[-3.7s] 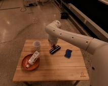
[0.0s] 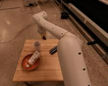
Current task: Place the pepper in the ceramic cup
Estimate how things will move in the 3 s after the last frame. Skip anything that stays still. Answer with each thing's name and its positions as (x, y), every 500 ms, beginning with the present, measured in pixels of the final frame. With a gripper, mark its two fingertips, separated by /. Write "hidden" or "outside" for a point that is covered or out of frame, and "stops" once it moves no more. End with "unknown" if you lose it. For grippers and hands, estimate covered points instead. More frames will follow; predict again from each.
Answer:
small dark red pepper: (44, 38) (43, 38) (42, 40) (39, 41) (36, 41) (37, 41) (37, 42)
robot's right gripper: (43, 37)/(40, 40) (41, 38)/(39, 40) (39, 40)/(38, 41) (35, 42)/(35, 42) (33, 41)/(32, 43) (34, 40)/(31, 44) (35, 41)/(32, 44)

